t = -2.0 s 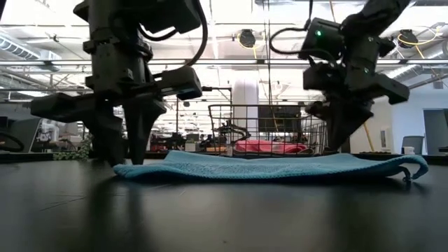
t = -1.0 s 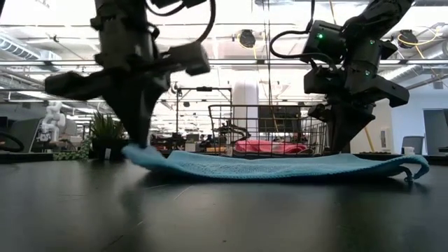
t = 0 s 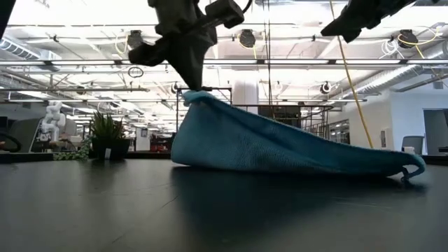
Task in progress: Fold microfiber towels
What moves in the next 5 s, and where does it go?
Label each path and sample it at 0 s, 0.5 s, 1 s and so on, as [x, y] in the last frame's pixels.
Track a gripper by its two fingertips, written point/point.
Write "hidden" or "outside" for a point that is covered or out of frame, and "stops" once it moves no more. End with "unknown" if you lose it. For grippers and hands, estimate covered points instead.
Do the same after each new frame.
blue microfiber towel: [274, 148] [283, 155] [297, 153] [309, 147] [335, 146] [349, 161] [351, 165] [355, 165] [374, 165] [375, 166] [311, 164]
left gripper: [195, 91]/[199, 91] [225, 101]/[230, 101] [280, 103]/[284, 102] [328, 97]/[332, 96] [353, 80]/[358, 78] [373, 67]/[386, 55] [302, 92]/[313, 84] [223, 107]/[229, 106] [195, 46]/[200, 45] [147, 36]/[152, 35] [125, 48]/[130, 46]
right gripper: [321, 32]/[325, 35] [320, 35]/[324, 38] [321, 38]/[324, 41] [322, 39]/[326, 42] [325, 40]/[328, 43] [327, 40]/[331, 43] [324, 77]/[328, 81] [328, 120]/[333, 123] [365, 149]/[372, 151] [349, 158]/[355, 159] [263, 151]/[268, 153]

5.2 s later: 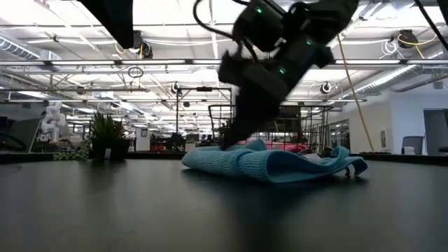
blue microfiber towel: [272, 163] [272, 163] [272, 163] [272, 163] [272, 163] [270, 163] [283, 163] [285, 164] [295, 162] stops
left gripper: [127, 49]/[132, 48] [162, 69]/[167, 67] [209, 114]/[213, 112] [218, 153]/[224, 152] [200, 159]/[210, 158] [190, 160]/[201, 157] [212, 152]/[220, 151] [228, 140]/[234, 138] [235, 135]/[240, 132] [232, 138]/[237, 136] [227, 146]/[232, 143]
right gripper: [220, 147]/[224, 150] [301, 115]/[305, 118] [320, 140]/[325, 142] [302, 142]/[307, 145] [331, 160]/[337, 162] [323, 146]/[330, 148] [330, 114]/[337, 117] [342, 146]/[349, 148] [335, 131]/[341, 133] [307, 89]/[314, 92] [307, 95]/[312, 99]

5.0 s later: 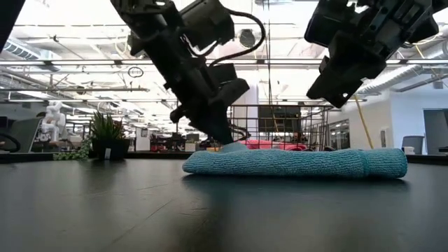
blue microfiber towel: [295, 162] [295, 162] [294, 162] [286, 162] [286, 162] [286, 162] [282, 162] [276, 162] [271, 162] [272, 161] [278, 160]
left gripper: [227, 146]/[232, 143] [240, 141]/[245, 139] [237, 139]/[242, 137] [237, 139]/[242, 137] [237, 138]/[242, 136] [237, 137]/[242, 135] [233, 139]/[239, 136] [228, 142]/[234, 139] [223, 145]/[230, 141] stops
right gripper: [307, 95]/[312, 99] [330, 138]/[335, 141] [332, 155]/[339, 157] [314, 143]/[332, 157] [309, 139]/[321, 147] [303, 135]/[311, 138] [300, 137]/[307, 141] [297, 142]/[306, 147] [294, 146]/[304, 154] [301, 135]/[308, 140] [310, 127]/[316, 129]

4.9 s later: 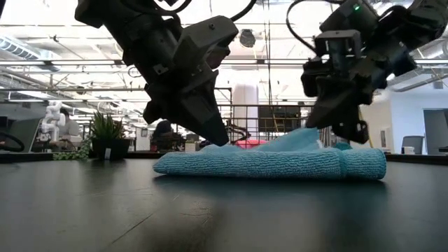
blue microfiber towel: [274, 160] [298, 160] [298, 162] [300, 162] [302, 161] [305, 159] [300, 152] [292, 150] [287, 153] [283, 155] [283, 153]
left gripper: [221, 146]/[227, 143] [223, 146]/[229, 142] [227, 141]/[234, 137] [229, 153]/[238, 150] [230, 160]/[240, 158] [230, 159]/[239, 157] [231, 145]/[239, 143] [225, 140]/[233, 137] [213, 147]/[221, 144] [204, 152]/[212, 149] [207, 150]/[216, 147]
right gripper: [306, 126]/[311, 129] [326, 130]/[333, 132] [323, 90]/[332, 92] [336, 131]/[345, 133] [346, 151]/[355, 153] [351, 141]/[359, 143] [344, 141]/[351, 143] [337, 144]/[344, 146] stops

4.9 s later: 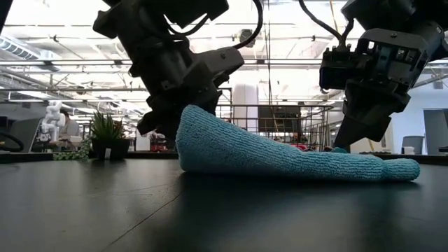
blue microfiber towel: [283, 154] [283, 150] [283, 147] [282, 147] [281, 145] [280, 145] [281, 148] [290, 162] [296, 169] [299, 168] [293, 167]
left gripper: [204, 152]/[213, 149] [220, 143]/[227, 141] [236, 137]/[243, 134] [232, 140]/[239, 138] [236, 138]/[243, 136] [232, 141]/[239, 138] [226, 144]/[234, 141] [215, 154]/[234, 154] [202, 155]/[227, 147] [188, 147]/[215, 126] [178, 167]/[214, 162]
right gripper: [335, 145]/[341, 148] [334, 145]/[340, 148] [330, 141]/[337, 144] [329, 138]/[335, 141] [327, 132]/[333, 134] [301, 93]/[307, 98] [253, 107]/[260, 111] [254, 155]/[264, 159] [269, 166]/[279, 170] [283, 153]/[290, 157] [283, 161]/[290, 163]

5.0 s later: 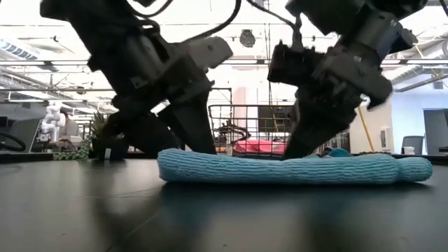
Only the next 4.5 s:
blue microfiber towel: [293, 167] [286, 164] [270, 164] stops
left gripper: [178, 167]/[214, 162] [192, 169]/[221, 162] [182, 160]/[214, 146] [171, 160]/[202, 145] [161, 163]/[196, 148] [158, 169]/[197, 153] [163, 175]/[201, 157] [165, 175]/[203, 158] [171, 174]/[208, 159] [178, 170]/[214, 157]
right gripper: [283, 161]/[290, 163] [277, 158]/[282, 160] [289, 124]/[294, 127] [313, 143]/[319, 144] [324, 153]/[330, 154] [317, 147]/[324, 154] [319, 135]/[327, 158] [343, 135]/[348, 160] [317, 145]/[328, 159] [296, 143]/[311, 154]

